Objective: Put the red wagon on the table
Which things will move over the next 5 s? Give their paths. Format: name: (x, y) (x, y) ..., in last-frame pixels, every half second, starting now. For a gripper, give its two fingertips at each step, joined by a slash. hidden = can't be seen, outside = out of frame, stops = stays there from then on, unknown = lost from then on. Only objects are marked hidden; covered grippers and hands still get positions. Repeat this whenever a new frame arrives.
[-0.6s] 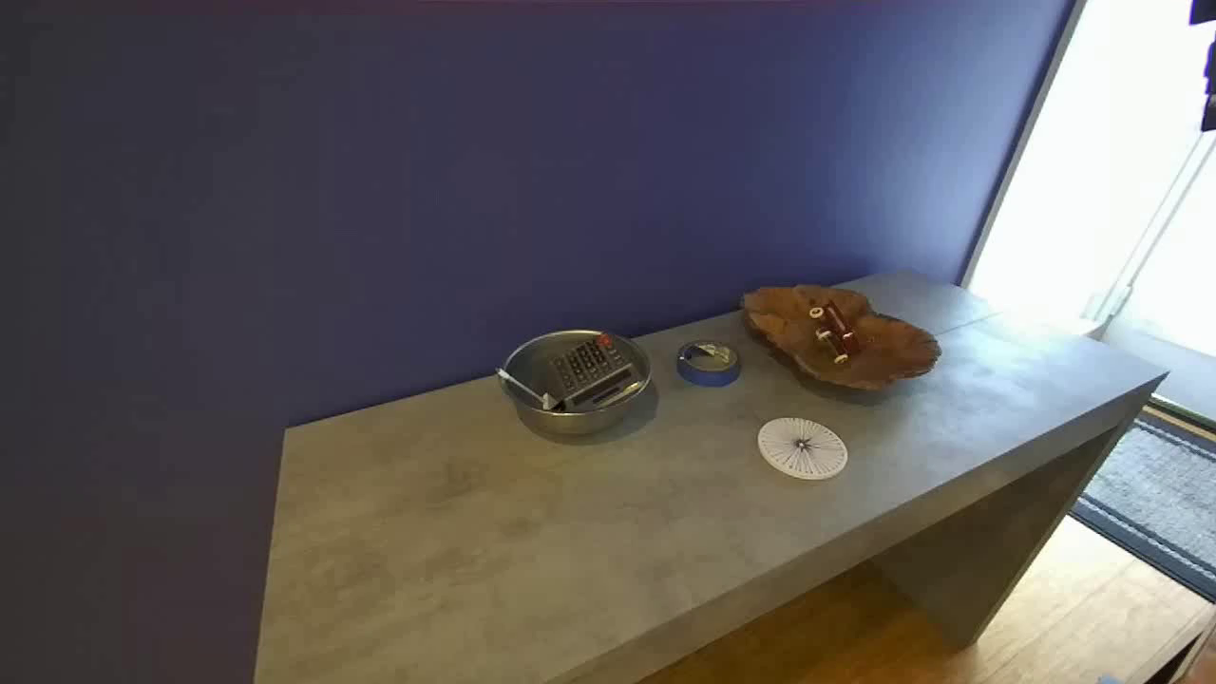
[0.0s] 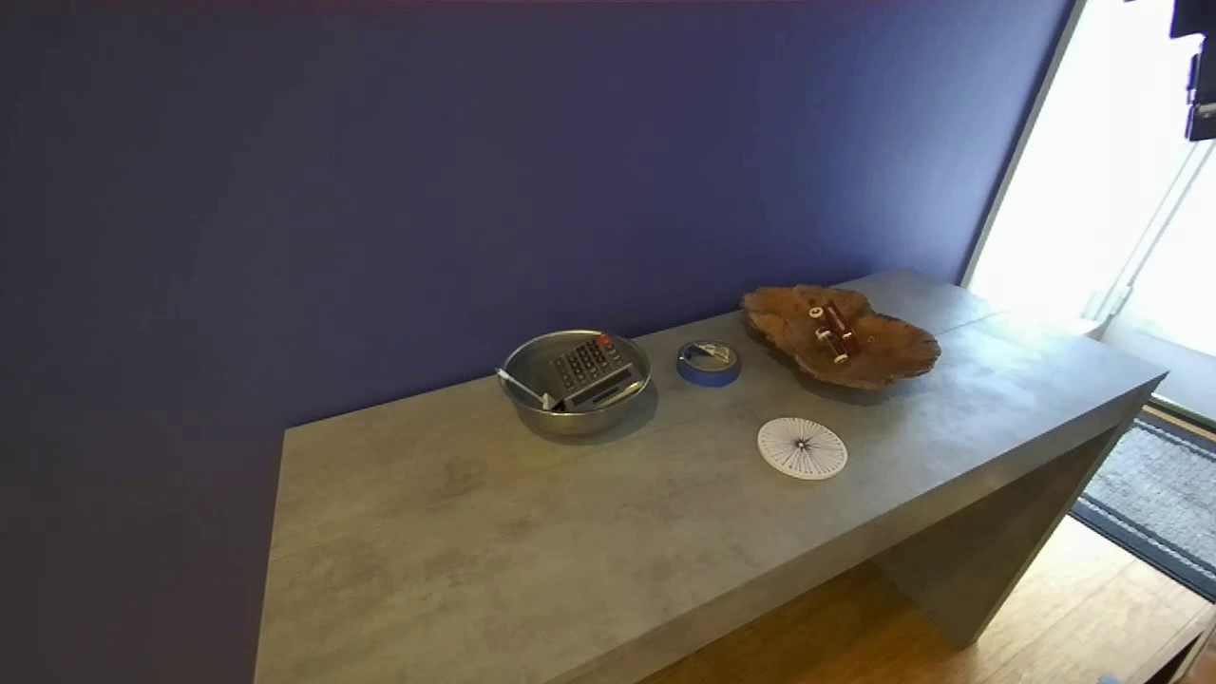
red toy wagon: (834, 332) (834, 332) (834, 332) (834, 332) (834, 332) (834, 332) (834, 332) (834, 332) (834, 329) (839, 300) (891, 242)
gripper: (1198, 134)/(1202, 139) (988, 197)/(993, 201) (966, 201)/(970, 206) (972, 224)/(962, 222) (957, 291)/(932, 269) (921, 290)/(890, 262) (875, 302)/(839, 274) (847, 319)/(825, 305) (835, 329)/(825, 322) (829, 301)/(824, 298) (887, 217)/(883, 216)

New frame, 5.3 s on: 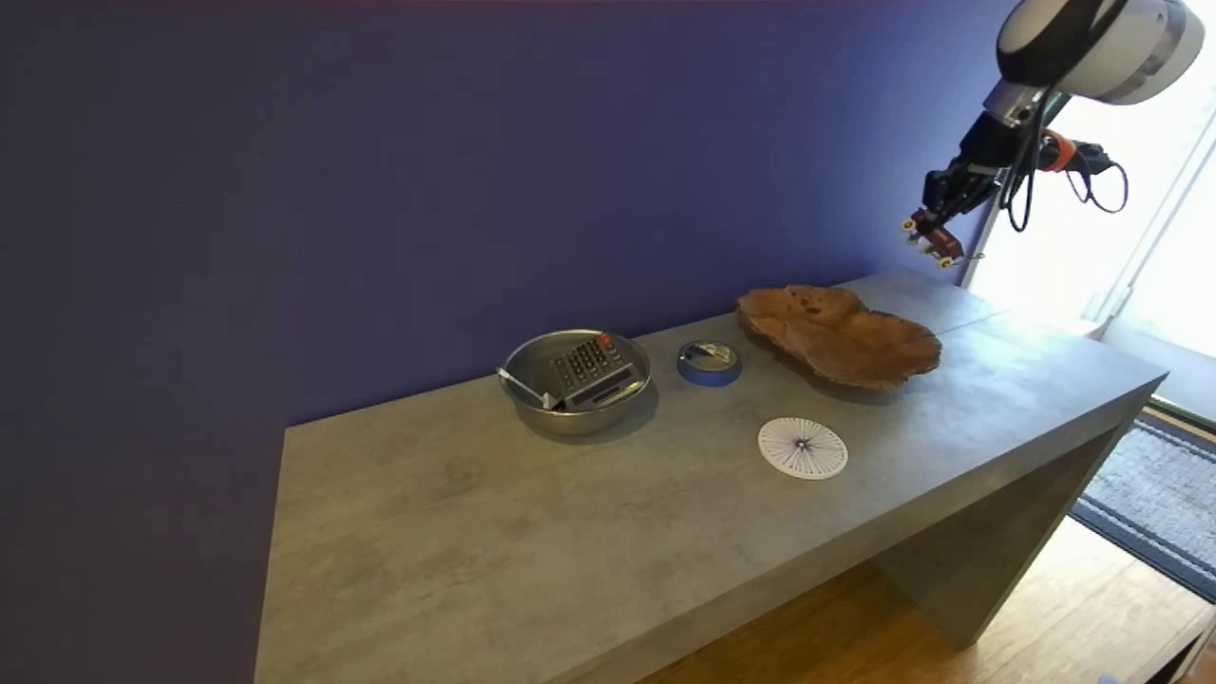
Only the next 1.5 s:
red toy wagon: (933, 239) (969, 269) (1001, 284) (1002, 290)
gripper: (927, 233)/(922, 233) (958, 259)/(952, 260) (996, 278)/(992, 281) (989, 285)/(985, 289)

